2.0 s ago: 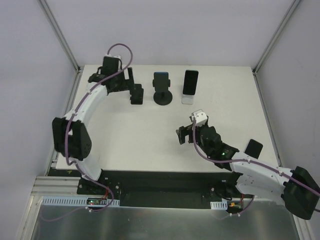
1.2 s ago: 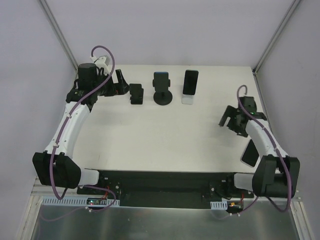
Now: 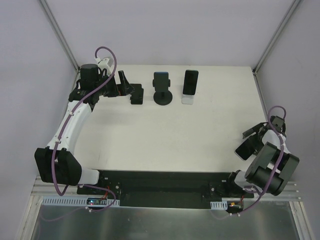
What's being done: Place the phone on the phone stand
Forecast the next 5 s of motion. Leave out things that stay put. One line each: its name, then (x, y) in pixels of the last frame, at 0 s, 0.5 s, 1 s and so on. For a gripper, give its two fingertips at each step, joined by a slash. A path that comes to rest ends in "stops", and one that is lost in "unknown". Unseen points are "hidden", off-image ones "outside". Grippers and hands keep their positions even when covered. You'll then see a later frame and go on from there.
black smartphone: (248, 147) (246, 145) (245, 143) (242, 141) (224, 130) (181, 132) (165, 141) (162, 143) (158, 139) (152, 135) (144, 130)
robot's left gripper: (120, 89)/(134, 88) (119, 89)/(134, 88) (119, 90)/(132, 87) (119, 89)/(133, 87) (119, 91)/(132, 89) (133, 99)/(145, 98) (153, 135)/(160, 137) (159, 141)/(161, 141) (155, 137)/(156, 138) (147, 136)/(147, 137) (142, 130)/(143, 130)
robot's right gripper: (245, 138)/(255, 153) (241, 138)/(252, 151) (241, 139)/(249, 149) (240, 140)/(248, 149) (221, 125)/(234, 127) (179, 132)/(185, 121) (162, 146)/(162, 133) (162, 147)/(162, 133) (160, 145)/(163, 127) (175, 137)/(189, 126) (167, 128)/(177, 136)

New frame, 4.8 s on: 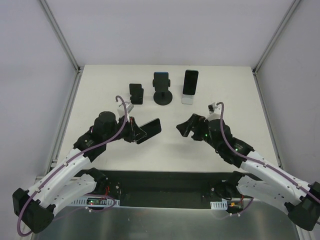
black smartphone: (148, 131) (139, 130) (138, 133) (146, 132) (152, 130) (155, 130) (158, 129) (160, 131) (161, 134) (162, 137) (161, 137)
robot's left gripper: (146, 133)/(146, 133) (138, 131)/(139, 131) (136, 133)/(137, 133) (142, 133)/(142, 133) (147, 133)/(147, 133) (147, 132)/(150, 134) (135, 125)/(146, 135) (152, 121)/(164, 137) (159, 128)/(170, 143) (160, 128)/(170, 141) (161, 129)/(169, 140)
robot's right gripper: (177, 126)/(191, 129) (154, 127)/(160, 140) (136, 121)/(140, 137) (150, 128)/(157, 136) (155, 130)/(156, 129) (159, 129)/(159, 129) (163, 128)/(163, 128) (166, 131)/(167, 131) stops

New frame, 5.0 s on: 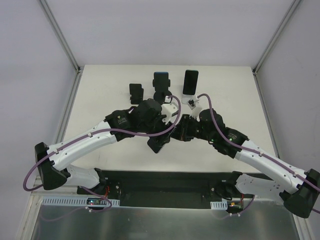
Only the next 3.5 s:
black smartphone: (162, 137) (144, 128) (129, 95) (136, 84) (137, 84) (137, 87) stops
robot's left gripper: (161, 129)/(169, 140) (137, 119)/(150, 126) (119, 91)/(132, 90) (127, 80)/(139, 80) (129, 81)/(141, 81) (129, 84)/(141, 84) (130, 84)/(142, 85) (128, 88)/(144, 88)
robot's right gripper: (167, 134)/(167, 134) (177, 124)/(189, 124) (189, 129)/(202, 129) (200, 131)/(213, 131) (202, 130)/(217, 130) stops

